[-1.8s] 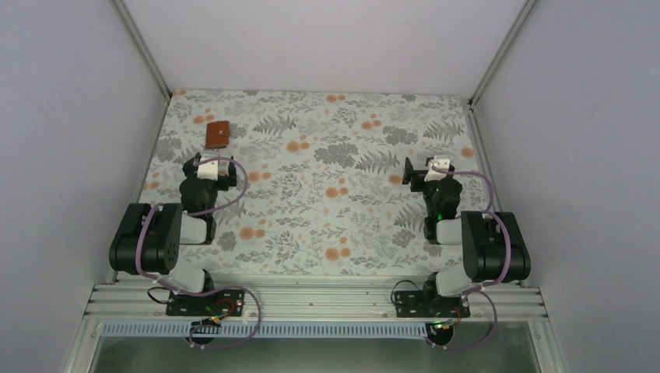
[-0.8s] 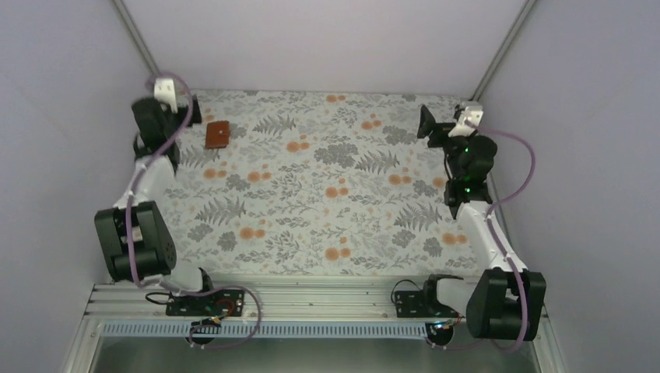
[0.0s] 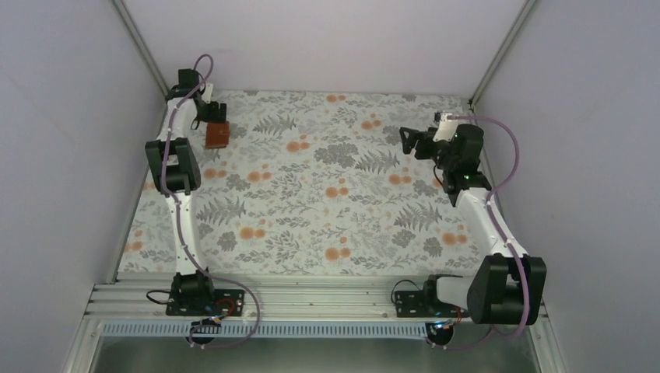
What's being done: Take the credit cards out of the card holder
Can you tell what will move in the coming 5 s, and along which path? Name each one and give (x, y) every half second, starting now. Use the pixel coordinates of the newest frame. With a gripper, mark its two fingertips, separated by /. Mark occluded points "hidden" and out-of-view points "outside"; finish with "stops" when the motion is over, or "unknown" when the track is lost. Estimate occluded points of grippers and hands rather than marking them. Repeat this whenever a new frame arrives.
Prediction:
brown leather card holder: (218, 135) (218, 135) (218, 136) (218, 139) (215, 119) (220, 112) (225, 114) (229, 117) (250, 128) (266, 137) (267, 139)
robot's left gripper: (200, 115)/(226, 116) (210, 127)/(236, 128) (212, 127)/(233, 129) (216, 128)/(233, 130) (213, 104)/(230, 104) (221, 87)/(240, 91) (224, 91)/(242, 93) (216, 86)/(246, 93) (221, 79)/(244, 106) (221, 88)/(242, 130) (237, 105)/(248, 140)
robot's right gripper: (402, 129)/(429, 129) (397, 132)/(424, 132) (397, 132)/(424, 132) (393, 133)/(418, 132) (310, 132)/(327, 123) (224, 114)/(241, 105) (227, 115)/(239, 113) (235, 116)/(237, 115) (273, 133)/(273, 130) (284, 135)/(285, 131) (287, 145)/(287, 140)

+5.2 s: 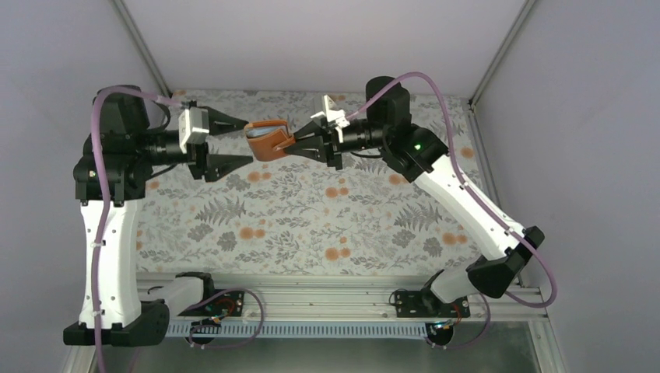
brown leather card holder: (268, 140) (258, 146) (259, 151) (257, 149) (265, 158) (270, 163) (267, 157) (248, 152) (237, 163) (234, 166) (232, 166)
robot's left gripper: (247, 124)/(251, 156) (253, 138)/(254, 159) (255, 146)/(255, 152) (254, 144)/(255, 149) (251, 134)/(259, 167) (255, 152)/(259, 176) (261, 163)/(261, 165) (243, 155)/(245, 156) (234, 172)/(236, 172) stops
robot's right gripper: (284, 147)/(284, 143) (274, 152)/(274, 148) (275, 171)/(272, 127) (262, 144)/(262, 123) (267, 147)/(267, 143) (279, 156)/(278, 150) (271, 152)/(270, 146) (269, 116)/(280, 103) (246, 145)/(257, 137) (235, 160)/(245, 153) (233, 161)/(242, 154)

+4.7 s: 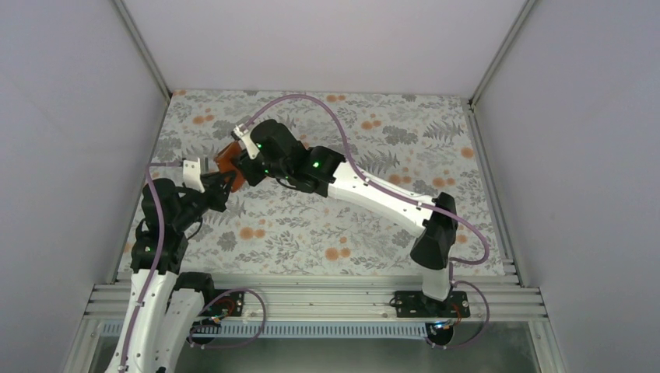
brown leather card holder: (232, 166) (232, 166) (233, 167) (233, 167) (242, 170) (245, 170) (253, 173) (262, 180) (265, 188) (267, 195) (265, 196)
robot's left gripper: (231, 171)/(233, 172) (231, 171)/(233, 172) (230, 171)/(232, 171) (232, 172)/(235, 172) (238, 177)/(240, 177) (242, 175)/(244, 176) (250, 178)/(252, 180) (257, 184)/(258, 187) (260, 192)/(260, 195) (260, 197)/(261, 200) (259, 198)/(260, 201)
robot's right gripper: (233, 159)/(242, 152) (234, 161)/(243, 155) (237, 164)/(242, 160) (243, 161)/(243, 161) (295, 153)/(296, 153) (269, 176)/(283, 154) (262, 173)/(270, 157) (281, 183)/(285, 166) (283, 186)/(285, 166) (280, 199)/(280, 175) (277, 199)/(278, 170)

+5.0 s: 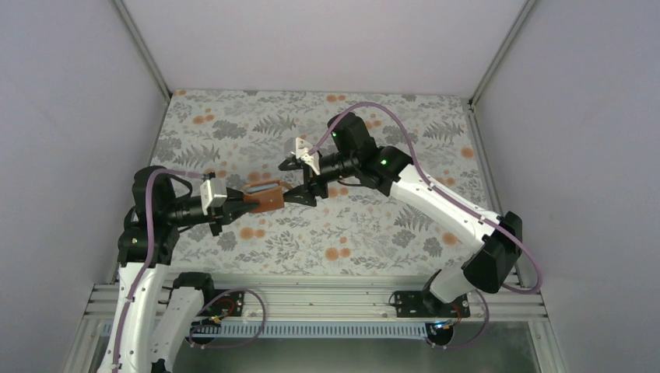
brown leather card holder: (265, 196) (265, 197) (265, 199) (267, 198) (266, 189) (265, 171) (265, 152) (259, 148) (256, 150) (264, 153) (275, 157)
robot's left gripper: (259, 198)/(259, 201) (259, 198)/(260, 202) (261, 200)/(261, 203) (263, 200)/(263, 203) (253, 166)/(267, 197) (239, 155)/(263, 180) (235, 145)/(260, 163) (237, 140)/(263, 161) (224, 139)/(254, 154) (226, 143)/(253, 159) (245, 152)/(259, 174)
robot's right gripper: (277, 199)/(278, 170) (278, 199)/(277, 169) (281, 201)/(278, 172) (273, 197)/(272, 194) (270, 182)/(270, 180) (278, 145)/(279, 144) (271, 150)/(272, 149) (263, 145)/(265, 144) (261, 149)/(263, 148) (280, 151)/(282, 150) (288, 152)/(289, 151)

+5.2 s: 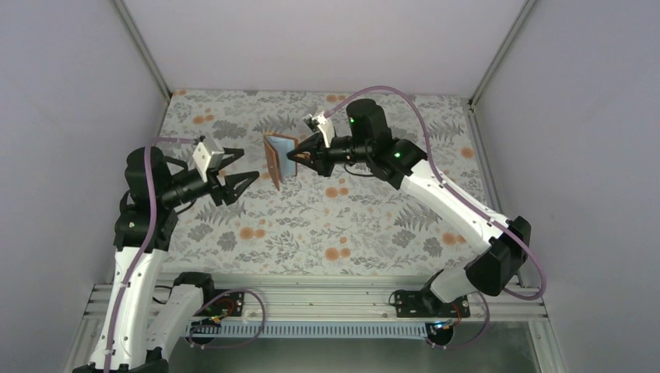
brown leather card holder: (280, 159) (283, 142) (264, 143) (261, 143) (256, 144) (248, 156) (256, 160) (264, 159) (271, 157) (273, 152) (273, 148)
robot's left gripper: (244, 152)/(258, 172) (232, 141)/(256, 162) (229, 141)/(255, 157) (226, 142)/(249, 155) (228, 146)/(238, 152) (239, 154)/(248, 160) (250, 164)/(257, 176) (249, 165)/(255, 176) (234, 148)/(257, 174) (234, 142)/(258, 163) (236, 133)/(262, 152)
robot's right gripper: (289, 153)/(290, 152) (290, 141)/(292, 140) (269, 142)/(271, 141) (270, 144)/(272, 143) (272, 143)/(274, 142) (262, 157)/(263, 156) (275, 157)/(276, 155) (281, 154)/(282, 152) (280, 152)/(281, 151) (281, 147)/(282, 146) (279, 146)/(280, 145)

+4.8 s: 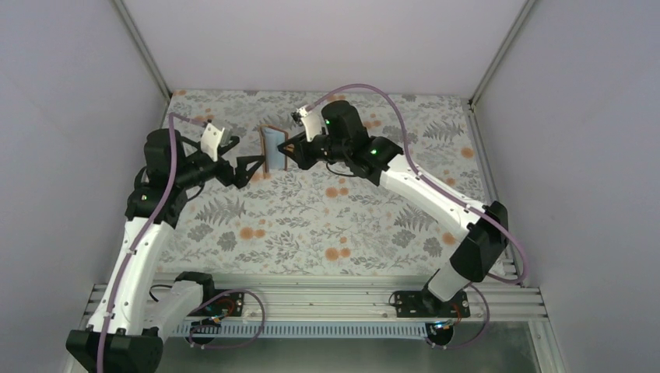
brown leather card holder: (273, 148) (272, 147) (272, 146) (272, 146) (271, 146) (270, 147) (269, 149) (264, 152) (257, 158) stops
robot's left gripper: (240, 139)/(264, 157) (237, 116)/(263, 138) (239, 126)/(265, 145) (233, 129)/(260, 150) (241, 132)/(265, 154) (241, 130)/(266, 149) (233, 131)/(259, 153) (232, 138)/(252, 154) (248, 155)/(249, 155) (242, 153)/(242, 153) (241, 156)/(242, 157)
robot's right gripper: (280, 146)/(281, 145) (278, 146)/(280, 145) (279, 144)/(280, 143) (277, 145)/(279, 145) (277, 144)/(279, 143) (277, 144)/(278, 143) (275, 146)/(276, 145) (277, 148)/(278, 147) (273, 153)/(274, 152) (268, 180)/(276, 155) (263, 167)/(272, 151)

